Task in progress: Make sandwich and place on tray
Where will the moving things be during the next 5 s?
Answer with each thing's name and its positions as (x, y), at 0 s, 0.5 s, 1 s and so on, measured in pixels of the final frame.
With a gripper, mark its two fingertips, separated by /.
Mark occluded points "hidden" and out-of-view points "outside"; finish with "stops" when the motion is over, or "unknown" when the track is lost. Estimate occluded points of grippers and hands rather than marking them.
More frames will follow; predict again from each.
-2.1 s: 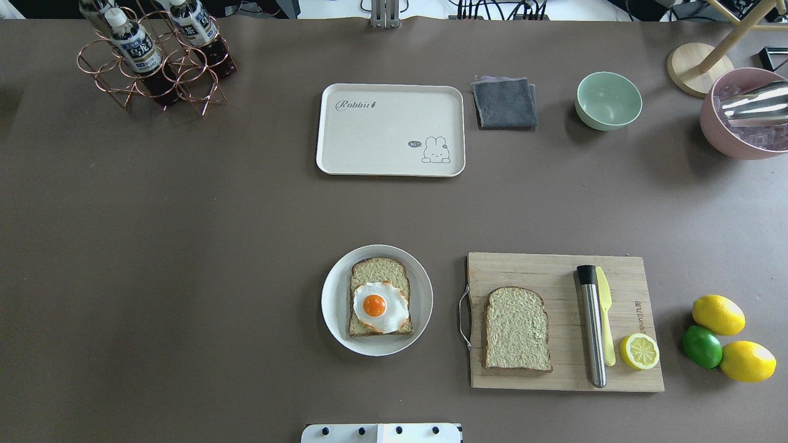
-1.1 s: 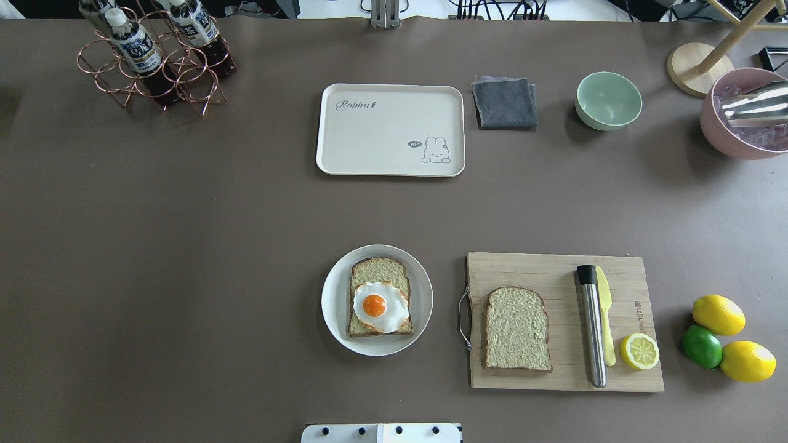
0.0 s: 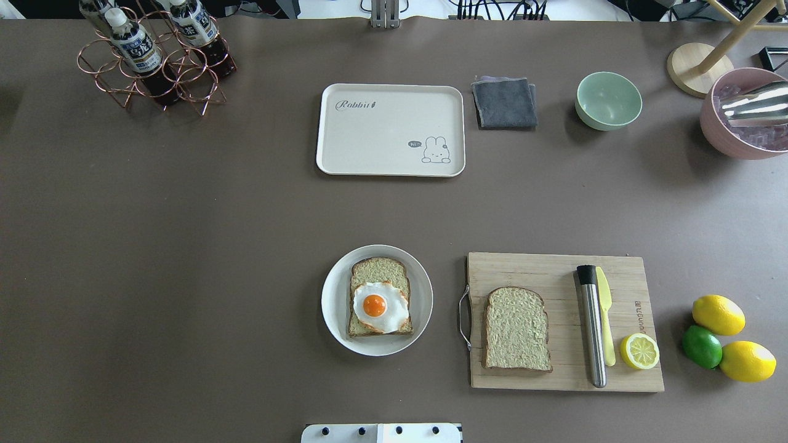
robot's left gripper: outside outside outside outside outside outside outside outside outside (56, 80)/(97, 103) (133, 99)/(172, 112)

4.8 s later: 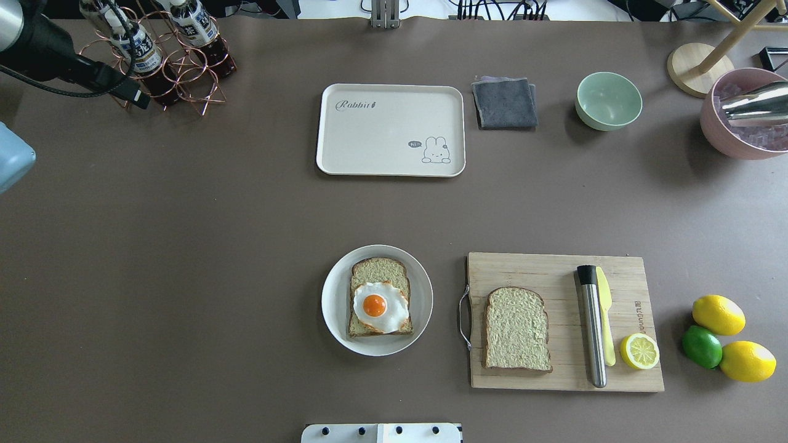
robot's left gripper: (105, 90)/(147, 104) (157, 109)/(193, 123) (186, 122)/(225, 131) (190, 135)/(231, 135) (210, 156)/(252, 154) (213, 160)/(255, 158) (215, 163)/(257, 161) stops
robot's right gripper: outside (771, 145)/outside (677, 162)/(719, 168) (584, 198)/(623, 202) (523, 246)/(563, 250) (533, 292)/(570, 294) (526, 313)/(563, 316) (523, 321)/(558, 323) (524, 325)/(558, 327) (525, 323)/(546, 324) (535, 321)/(537, 321)

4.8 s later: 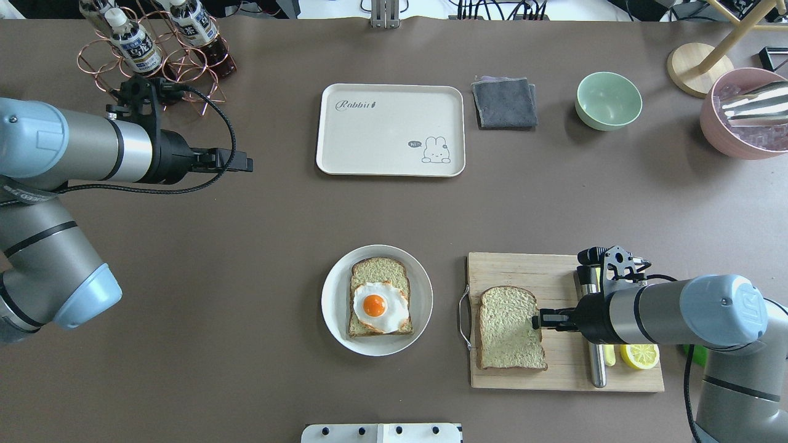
plain bread slice: (511, 327) (518, 313) (501, 295) (448, 279) (407, 282) (385, 285) (377, 292) stops
robot's left gripper: (211, 166)/(252, 165) (214, 166)/(254, 165) (212, 167)/(252, 166) (208, 169)/(247, 168) (207, 170)/(247, 168) (207, 170)/(247, 169) (207, 170)/(247, 169) (207, 170)/(247, 169) (207, 170)/(247, 169) (220, 172)/(260, 169) (277, 212)/(317, 208)
robot's right gripper: (534, 322)/(537, 322) (541, 311)/(543, 311) (539, 292)/(540, 292) (475, 271)/(477, 272) (431, 281)/(432, 282) (414, 281)/(415, 281) (405, 290)/(407, 291) (403, 294)/(405, 295) (396, 281)/(424, 295) (399, 261)/(437, 281) (454, 198)/(496, 220)

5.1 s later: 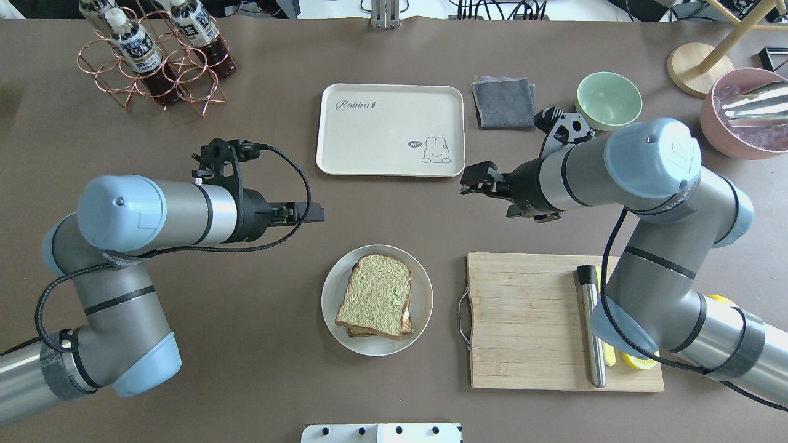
plain bread slice: (373, 295) (373, 295) (373, 295) (373, 295) (373, 295) (373, 295) (373, 295) (373, 295) (377, 295) (383, 288) (395, 250)
round white plate: (377, 300) (377, 300) (377, 300) (377, 300) (377, 300) (377, 300) (377, 300) (377, 300) (379, 300) (383, 292) (396, 256)
bread slice with egg: (380, 298) (380, 298) (380, 298) (380, 298) (380, 298) (380, 298) (380, 298) (380, 298) (383, 298) (386, 291) (400, 256)
robot's left gripper: (282, 217)/(323, 214) (307, 256)/(348, 254) (312, 266)/(348, 266) (322, 268)/(341, 268) (323, 280)/(343, 280) (324, 283)/(341, 283) (325, 286)/(341, 287) (325, 286)/(341, 287) (333, 287)/(335, 287) (336, 281)/(338, 281) (344, 262)/(345, 262)
robot's right gripper: (463, 191)/(506, 212) (539, 173)/(587, 179) (580, 168)/(629, 170) (604, 159)/(653, 159) (640, 153)/(689, 151) (649, 151)/(699, 149) (654, 149)/(704, 148) (657, 146)/(707, 145) (658, 144)/(707, 143) stops

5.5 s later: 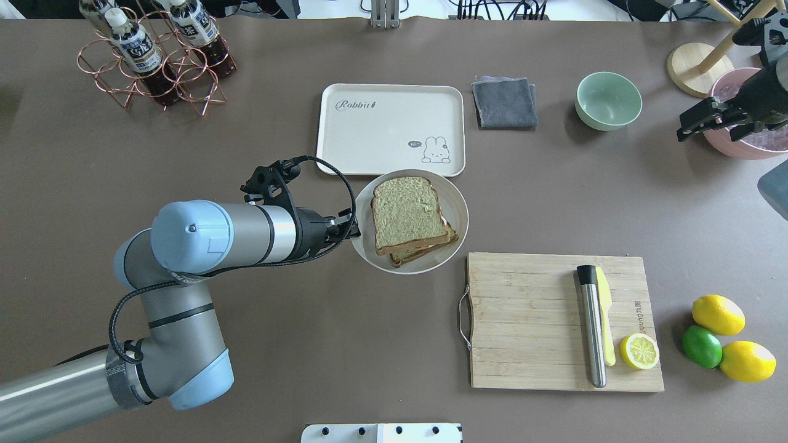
plain bread slice: (408, 214) (406, 181) (396, 143) (387, 109) (387, 102) (390, 112) (390, 121) stops
round white plate: (409, 221) (407, 188) (397, 149) (388, 113) (389, 105) (390, 115) (389, 125) stops
bread slice with egg: (414, 223) (412, 189) (402, 151) (391, 116) (392, 108) (394, 119) (393, 127) stops
robot's left gripper: (357, 232)/(359, 231) (357, 208)/(359, 207) (353, 176)/(354, 175) (342, 137)/(343, 136) (347, 128)/(348, 127) (355, 145)/(356, 144) (351, 149)/(352, 148) (350, 149)/(351, 148) (341, 156)/(359, 139) (327, 138)/(359, 109) (291, 118)/(328, 97)
robot's right gripper: (679, 137)/(729, 136) (757, 141)/outside outside outside outside outside outside outside stops

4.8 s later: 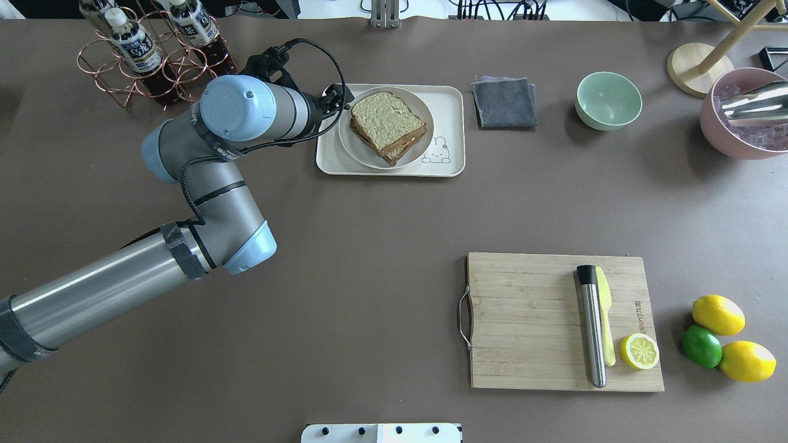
robot's left gripper: (311, 130)/(345, 105) (259, 108)/(298, 90) (163, 96)/(207, 89) (68, 73)/(113, 66) outside/(6, 80) outside outside outside outside stops

